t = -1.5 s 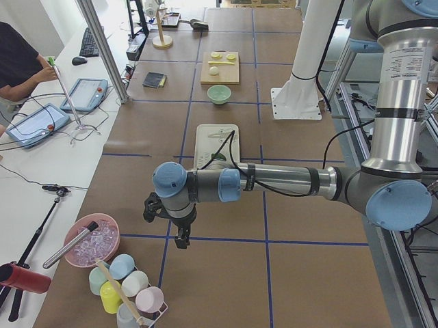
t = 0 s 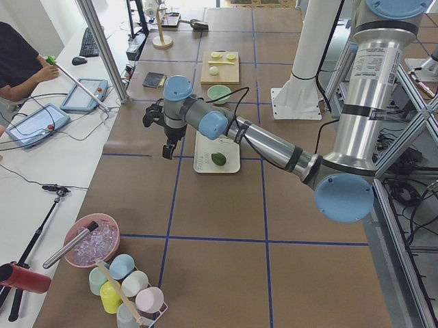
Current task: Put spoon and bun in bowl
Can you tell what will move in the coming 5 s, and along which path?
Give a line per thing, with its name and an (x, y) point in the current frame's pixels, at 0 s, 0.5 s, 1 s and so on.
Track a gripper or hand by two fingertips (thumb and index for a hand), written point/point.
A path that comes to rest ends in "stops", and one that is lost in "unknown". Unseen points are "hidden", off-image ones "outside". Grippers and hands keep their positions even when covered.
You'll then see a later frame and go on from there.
white spoon: (221, 135) (221, 135) (221, 135) (221, 135) (221, 135) (221, 135) (221, 135) (219, 129) (217, 121) (216, 111) (217, 101)
human hand on the left: (55, 67)/(58, 71) (53, 66)/(56, 70) (51, 64)/(54, 69) (47, 64)/(51, 68) (46, 65)/(50, 69) (48, 66)/(53, 70) (51, 68)/(55, 72) (50, 68)/(54, 72) (48, 67)/(52, 71) (49, 68)/(53, 71) (52, 69)/(55, 73)
robot's left gripper: (169, 159)/(179, 141) (187, 137)/(192, 122) (207, 137)/(207, 124) (212, 140)/(211, 129) (214, 140)/(214, 130) (215, 140)/(215, 132) (216, 139)/(216, 134) (216, 136)/(216, 133) (213, 126)/(213, 124) (208, 108)/(208, 105) (209, 98)/(208, 96)
robot's right gripper: (214, 1)/outside (213, 4)/outside (210, 7)/(212, 4) (207, 13)/(209, 10) (205, 18)/(208, 15) (204, 22)/(207, 19) (204, 26)/(207, 23) (204, 34)/(207, 30) (207, 48)/(210, 43) (212, 66)/(215, 60) (214, 74)/(216, 67)

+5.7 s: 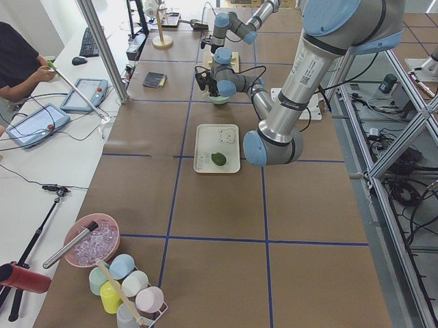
robot's left gripper: (211, 95)/(210, 92) (209, 92)/(208, 89) (207, 94)/(205, 88) (208, 94)/(203, 79) (198, 98)/(196, 83) (180, 110)/(181, 95) (173, 119)/(176, 105) (165, 133)/(170, 118) (160, 162)/(167, 146) (164, 185)/(173, 167) (166, 211)/(177, 191)
robot's right gripper: (214, 72)/(215, 71) (212, 69)/(212, 68) (212, 68)/(212, 67) (209, 69)/(209, 68) (213, 79)/(213, 78) (217, 90)/(217, 89) (218, 92)/(219, 87) (219, 89)/(219, 83) (217, 64)/(219, 59) (210, 41)/(212, 35) (210, 26)/(209, 19)

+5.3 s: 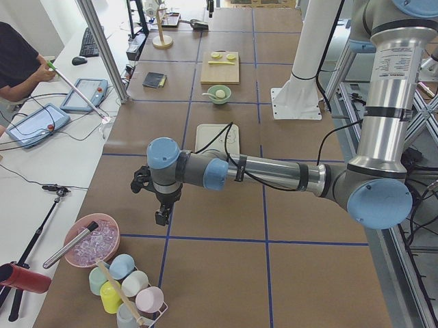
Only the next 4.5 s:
robot's left gripper: (166, 223)/(177, 201) (175, 237)/(184, 214) (183, 245)/(191, 221) (189, 245)/(195, 220) (186, 240)/(193, 216) stops
robot's right gripper: (213, 18)/(211, 11) (218, 7)/(216, 2) (221, 5)/(220, 1) stops

